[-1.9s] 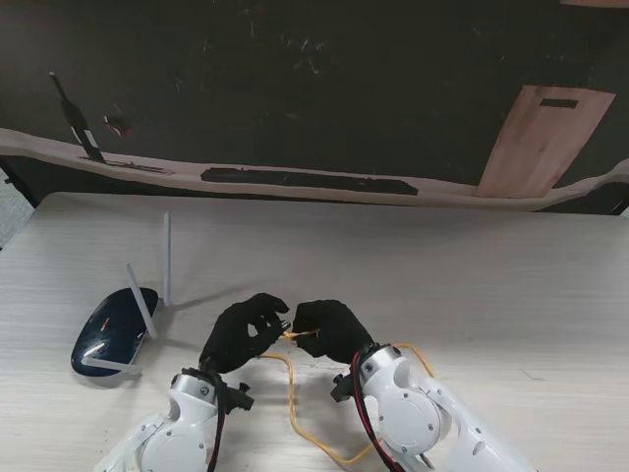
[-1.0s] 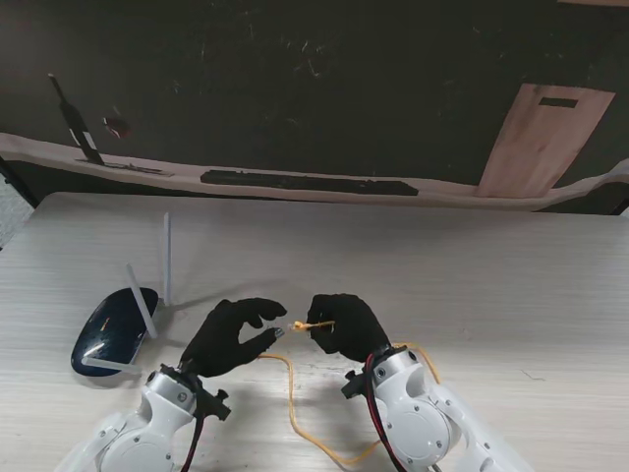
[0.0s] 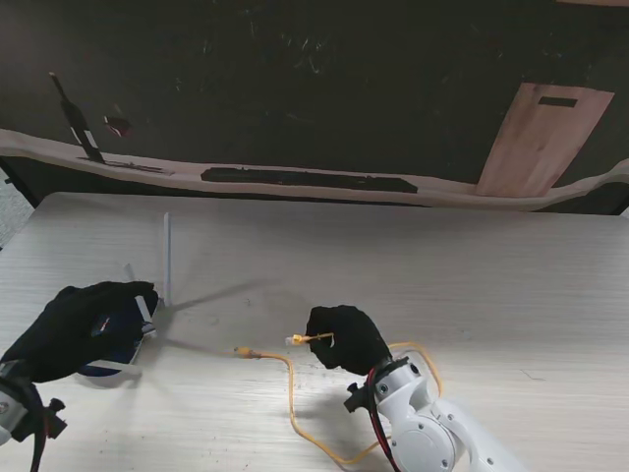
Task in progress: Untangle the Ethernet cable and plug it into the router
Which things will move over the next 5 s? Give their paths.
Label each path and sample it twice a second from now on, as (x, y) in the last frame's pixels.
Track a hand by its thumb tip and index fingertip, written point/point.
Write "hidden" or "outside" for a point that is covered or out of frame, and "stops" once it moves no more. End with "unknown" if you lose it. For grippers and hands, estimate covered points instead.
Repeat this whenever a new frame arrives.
dark blue router with white antennas: (118, 329) (118, 329) (118, 329) (118, 329) (118, 329) (118, 329) (119, 325) (121, 321) (125, 316) (130, 311) (157, 303)
left hand: (152, 327)/(153, 286) (90, 305)/(80, 275) (98, 318)/(77, 285) (127, 323)/(91, 284) (137, 328)/(98, 287) (140, 341)/(104, 294) (145, 343)/(109, 296) (150, 345)/(113, 299) (154, 340)/(117, 296) (157, 334)/(122, 292) (180, 325)/(150, 282)
right hand: (310, 342)/(308, 332) (310, 341)/(308, 331) (310, 343)/(308, 333) (308, 345)/(306, 335) (306, 347)/(304, 337) (302, 348)/(300, 338) (301, 350)/(298, 340) (300, 353)/(297, 342) (298, 350)/(296, 340) (297, 347)/(294, 337) (299, 344)/(296, 334)

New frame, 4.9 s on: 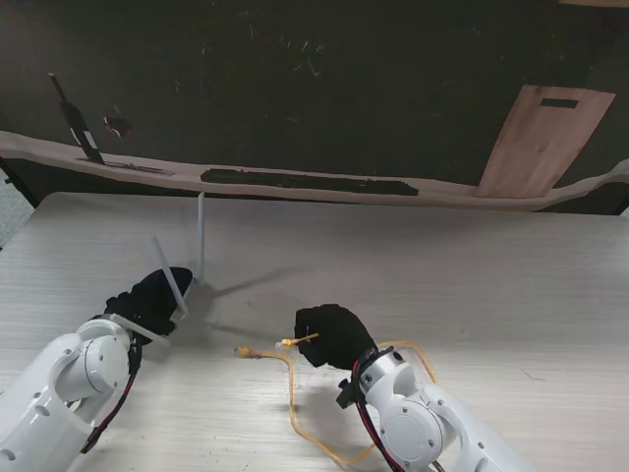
dark blue router with white antennas: (151, 303) (182, 303) (212, 313) (229, 316) (239, 318) (241, 318) (242, 319) (244, 321) stops
left hand: (175, 325)/(143, 283) (201, 324)/(178, 279) (226, 335)/(214, 286) (243, 338)/(233, 289) (254, 339)/(243, 290) (255, 338)/(245, 290) (257, 340)/(246, 291) (258, 341)/(248, 292) stops
right hand: (299, 344)/(296, 334) (299, 344)/(297, 333) (296, 343)/(294, 333) (296, 336)/(298, 325) (294, 330)/(299, 319) (295, 331)/(301, 320) (294, 332)/(301, 321) (291, 332)/(300, 323) stops

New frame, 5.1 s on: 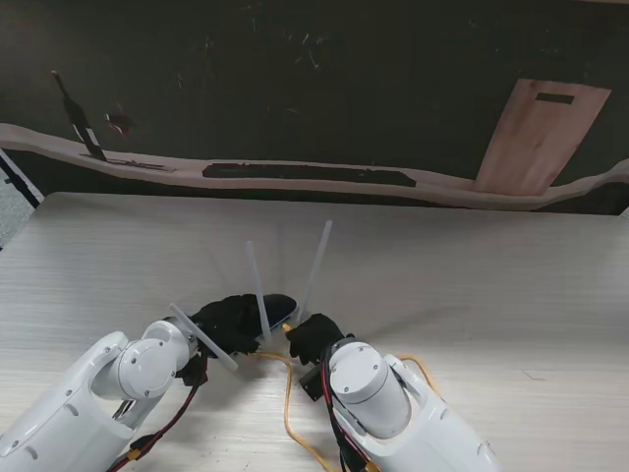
right hand: (287, 334)/(297, 326) (286, 332)/(295, 325) (284, 332)/(294, 325) (284, 332)/(294, 325) (285, 333)/(295, 326) (285, 333)/(295, 326) (283, 331)/(293, 324) (281, 331)/(291, 323) (278, 329)/(289, 322) (276, 327)/(283, 348) (280, 314)/(291, 337)

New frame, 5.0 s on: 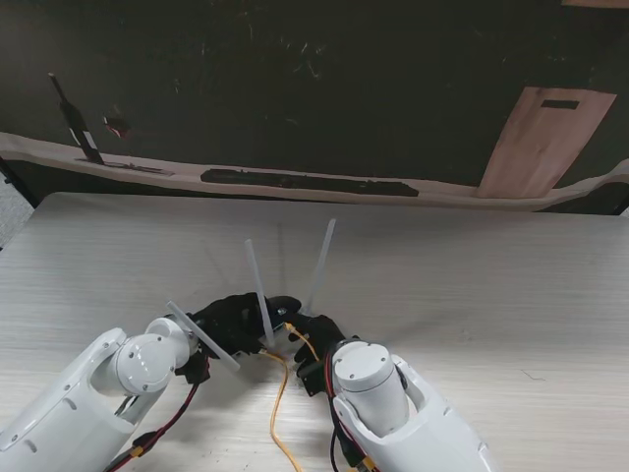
left hand: (263, 347)/(254, 294) (266, 347)/(254, 293) (268, 344)/(253, 292) (268, 341)/(253, 291) (269, 341)/(253, 291) (269, 340)/(253, 290) (269, 339)/(253, 290) (269, 338)/(253, 289) (267, 337)/(252, 287) stops
right hand: (280, 314)/(291, 337) (295, 301)/(310, 319) (306, 298)/(324, 295) (308, 310)/(321, 293) (297, 328)/(308, 314) (295, 333)/(302, 318) (294, 328)/(298, 313) (292, 326)/(295, 310) (289, 324)/(292, 307) (286, 322)/(291, 306) (284, 319)/(289, 303)

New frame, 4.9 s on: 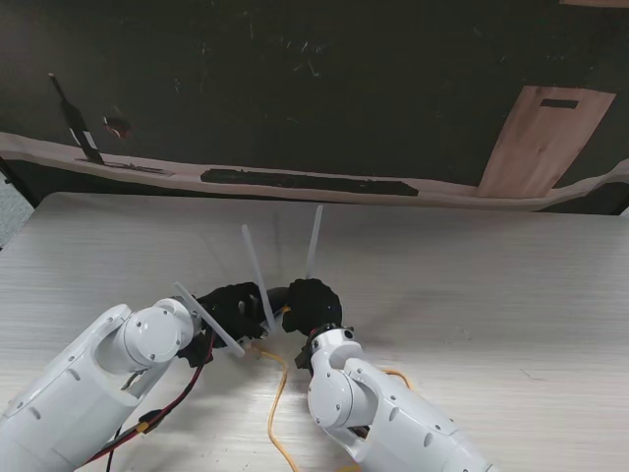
dark blue router with white antennas: (251, 313) (255, 314) (255, 317) (250, 318) (251, 319) (252, 320) (251, 321) (251, 322) (251, 324) (247, 325) (243, 326)
left hand: (266, 332)/(253, 283) (268, 338)/(255, 283) (268, 346)/(257, 286) (264, 349)/(256, 288) (265, 347)/(255, 287) (268, 348)/(258, 288) (271, 348)/(257, 286) (274, 347)/(258, 285) (278, 343)/(251, 287) (273, 346)/(242, 289) (269, 348)/(234, 291)
right hand: (284, 319)/(289, 303) (286, 323)/(292, 304) (286, 328)/(293, 308) (282, 331)/(288, 309) (279, 328)/(287, 308) (280, 321)/(292, 300) (283, 315)/(303, 294) (296, 307)/(317, 288) (305, 301)/(327, 283) stops

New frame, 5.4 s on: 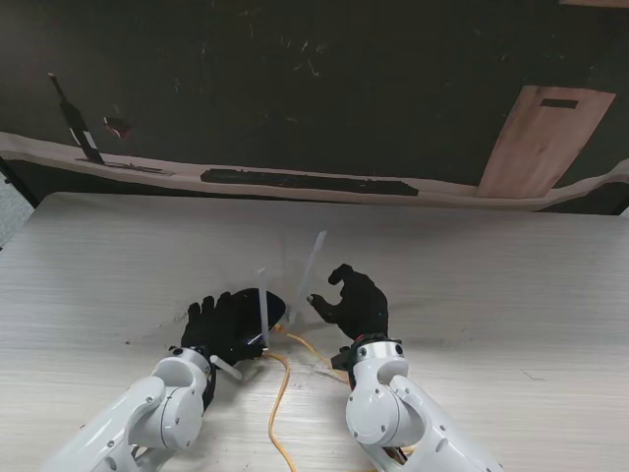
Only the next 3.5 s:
left hand: (265, 350)/(228, 293) (264, 349)/(224, 285) (249, 333)/(218, 267) (227, 325)/(206, 259) (205, 349)/(192, 280) (199, 383)/(195, 305) (197, 393)/(197, 310) (198, 397)/(199, 311)
right hand: (310, 298)/(331, 281) (311, 297)/(332, 281) (314, 294)/(334, 275) (322, 300)/(336, 270) (336, 328)/(342, 279) (345, 365)/(346, 299) (338, 384)/(334, 307) (336, 394)/(327, 311)

